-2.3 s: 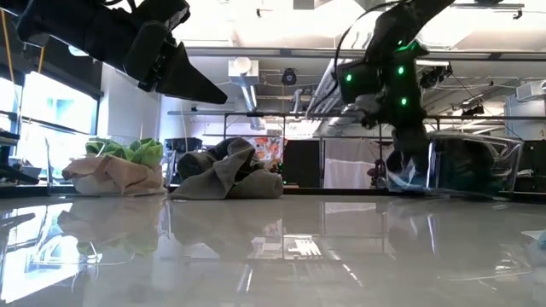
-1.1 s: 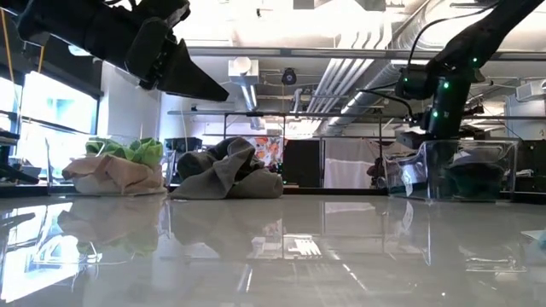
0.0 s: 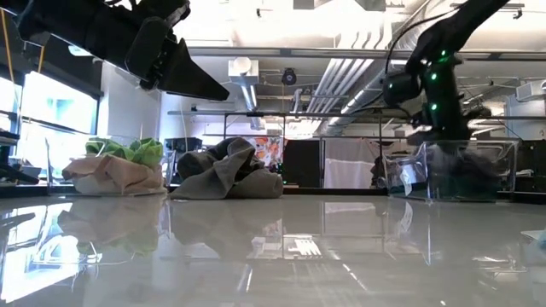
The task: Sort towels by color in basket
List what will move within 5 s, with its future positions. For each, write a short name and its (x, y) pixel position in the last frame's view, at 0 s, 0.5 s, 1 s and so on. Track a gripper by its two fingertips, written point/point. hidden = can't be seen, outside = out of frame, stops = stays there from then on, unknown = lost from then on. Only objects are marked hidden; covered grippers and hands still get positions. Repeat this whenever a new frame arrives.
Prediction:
clear plastic bin: (450, 170) (437, 170) (437, 170) (434, 170) (432, 170) (431, 170) (431, 170) (450, 171) stops
small gray towel: (458, 164) (438, 166) (435, 152) (433, 157) (432, 162) (431, 164) (431, 164) (446, 165) stops
dark green towel: (449, 185) (424, 186) (424, 185) (422, 185) (419, 184) (418, 184) (418, 184) (436, 185) stops
robot's right gripper: (455, 164)/(456, 163) (435, 172)/(438, 170) (416, 129)/(428, 127) (412, 170)/(416, 169) (410, 158)/(421, 155) (394, 117)/(405, 120) (353, 155)/(365, 156) (377, 165)/(388, 161) (358, 119)/(367, 117) outside/(517, 92) outside

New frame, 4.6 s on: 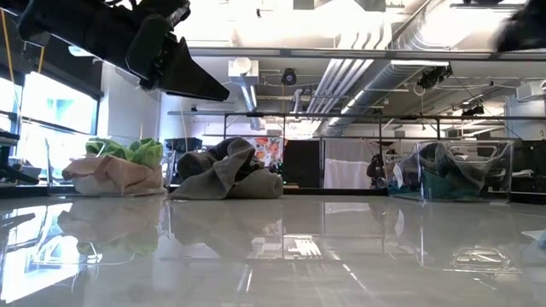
light teal towel: (543, 241) (544, 238) (498, 187) (378, 165) (319, 141) (300, 140) (284, 149) (254, 139) (171, 76) (123, 114) (119, 136)
robot's left gripper: (225, 98)/(228, 96) (225, 97)/(229, 96) (231, 75)/(232, 74) (233, 5)/(230, 9) (263, 9)/(249, 24) (289, 93)/(290, 119) (286, 101)/(288, 116) (256, 113)/(255, 120) (177, 44)/(179, 48) (132, 100)/(135, 103) (133, 150)/(140, 154)
robot's right gripper: outside outside outside (378, 191)/(377, 193) (294, 136)/(295, 139) (273, 103)/(274, 108) (269, 80)/(268, 89) (316, 101)/(318, 116) (328, 96)/(332, 106) (324, 113)/(328, 121) (326, 110)/(329, 119)

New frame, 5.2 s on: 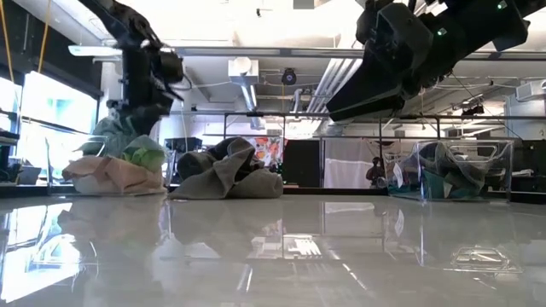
light teal towel: (119, 140) (118, 134) (119, 150) (122, 144) (125, 140) (128, 141) (130, 143) (131, 150) (131, 144) stops
robot's left gripper: (130, 143)/(140, 147) (119, 109)/(130, 113) (123, 155)/(126, 156) (121, 112)/(131, 114) (132, 140)/(133, 141) (136, 154)/(140, 155) (130, 138)/(135, 140) (146, 165)/(146, 165) (143, 117)/(150, 117) (185, 81)/(189, 78) (190, 94)/(194, 89)
robot's right gripper: (328, 109)/(330, 117) (327, 110)/(329, 117) (327, 110)/(329, 117) (327, 110)/(329, 117) (327, 110)/(329, 117) (327, 110)/(330, 118) (327, 109)/(330, 118) (326, 109)/(329, 117) (323, 106)/(326, 113) (269, 117)/(283, 122) (245, 150)/(256, 149)

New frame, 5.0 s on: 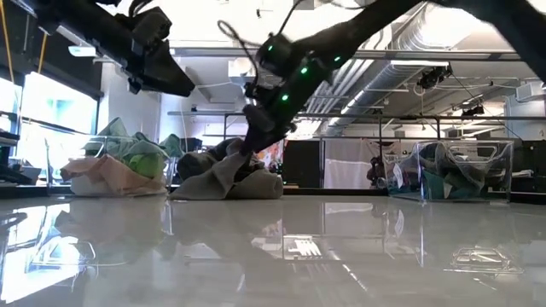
large gray towel: (227, 171) (260, 171) (314, 171) (374, 171) (398, 178) (405, 181) (390, 137) (398, 79) (435, 84) (454, 127) (456, 149)
robot's left gripper: (190, 94)/(194, 89) (181, 96)/(183, 89) (176, 84)/(178, 77) (195, 81)/(197, 75) (220, 70)/(220, 62) (221, 76)/(221, 69) (220, 77)/(220, 70) (221, 74)/(221, 67) (221, 75)/(221, 68) (224, 69)/(224, 61) (224, 69)/(224, 62)
robot's right gripper: (245, 150)/(256, 149) (282, 187)/(282, 186) (349, 154)/(349, 154) (451, 105)/(443, 115) (359, 137)/(360, 136) (398, 216)/(397, 214) (373, 128)/(373, 129) (400, 1)/(401, 1) outside (426, 96)/(428, 95) (438, 155)/(440, 154)

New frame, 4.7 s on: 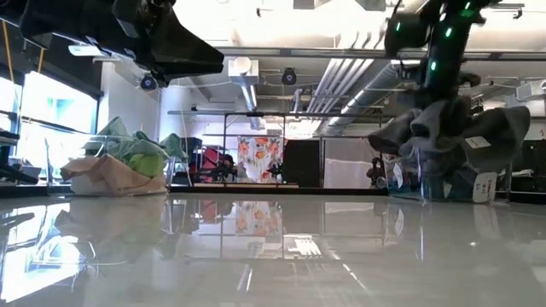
large gray towel: (455, 143) (456, 153) (456, 150) (456, 150) (460, 151) (464, 152) (461, 153) (459, 155) (457, 155) (456, 155) (451, 158)
robot's left gripper: (224, 69)/(224, 61) (224, 69)/(224, 62) (223, 70)/(224, 63) (221, 73)/(221, 66) (222, 71)/(222, 63) (221, 72)/(221, 65) (220, 76)/(219, 70) (218, 78)/(217, 71) (217, 79)/(217, 73) (214, 82)/(213, 75) (214, 83)/(212, 76)
robot's right gripper: (427, 125)/(429, 124) (441, 167)/(446, 163) (436, 122)/(450, 116) (410, 139)/(413, 139) (420, 174)/(422, 173) (419, 123)/(425, 123) (425, 144)/(427, 144) (440, 150)/(441, 150) (415, 171)/(422, 169) (448, 111)/(459, 109) (479, 159)/(479, 159)

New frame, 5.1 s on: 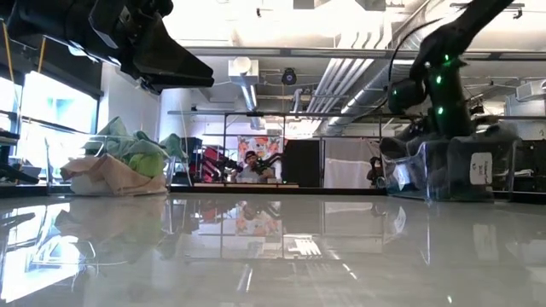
robot's left gripper: (214, 83)/(213, 76) (214, 83)/(213, 75) (216, 86)/(216, 78) (217, 85)/(216, 77) (219, 82)/(220, 72) (199, 16)/(199, 5) (150, 12)/outside (139, 30)/(134, 18) (134, 27)/(127, 15) (130, 34)/(120, 22) (128, 57)/(119, 48)
robot's right gripper: (466, 170)/(466, 170) (458, 158)/(458, 158) (428, 113)/(428, 113) (422, 177)/(422, 177) (420, 142)/(427, 140) (395, 73)/(399, 82) (444, 25)/(436, 34) outside/(490, 2) outside (458, 28)/(450, 34) (453, 67)/(446, 71)

